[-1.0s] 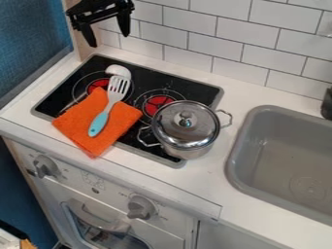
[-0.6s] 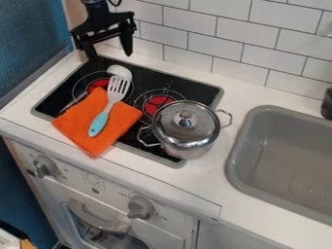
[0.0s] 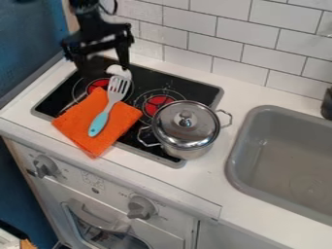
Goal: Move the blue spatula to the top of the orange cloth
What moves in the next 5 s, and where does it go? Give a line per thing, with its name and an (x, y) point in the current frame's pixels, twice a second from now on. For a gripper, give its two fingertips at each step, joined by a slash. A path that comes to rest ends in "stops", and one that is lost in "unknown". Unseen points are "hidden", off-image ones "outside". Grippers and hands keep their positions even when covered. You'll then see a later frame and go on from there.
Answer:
white spatula with blue handle: (110, 100) (110, 100) (110, 100) (110, 100) (112, 93) (114, 85) (115, 79) (117, 78) (122, 87) (122, 80) (119, 70)
orange cloth: (96, 122) (96, 122) (96, 122) (97, 123) (104, 122) (112, 120) (117, 120) stops
black robot gripper: (86, 76)/(125, 70) (87, 110)/(125, 104) (81, 123)/(119, 121) (90, 128)/(113, 128) (97, 122)/(117, 121) (104, 113)/(123, 111) (111, 107)/(130, 102) (122, 106)/(138, 98) (136, 109)/(151, 99) (137, 98)/(151, 88) (133, 84)/(147, 74)

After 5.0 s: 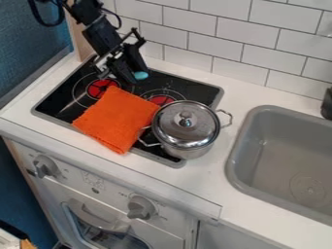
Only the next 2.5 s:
white spatula with blue handle: (119, 70) (114, 61) (113, 59) (112, 61) (121, 66) (130, 71)
black robot gripper: (133, 84)/(147, 74) (127, 74)/(139, 64) (128, 72)/(139, 61) (125, 74)/(137, 63) (133, 83)/(145, 73) (141, 91)/(154, 82)

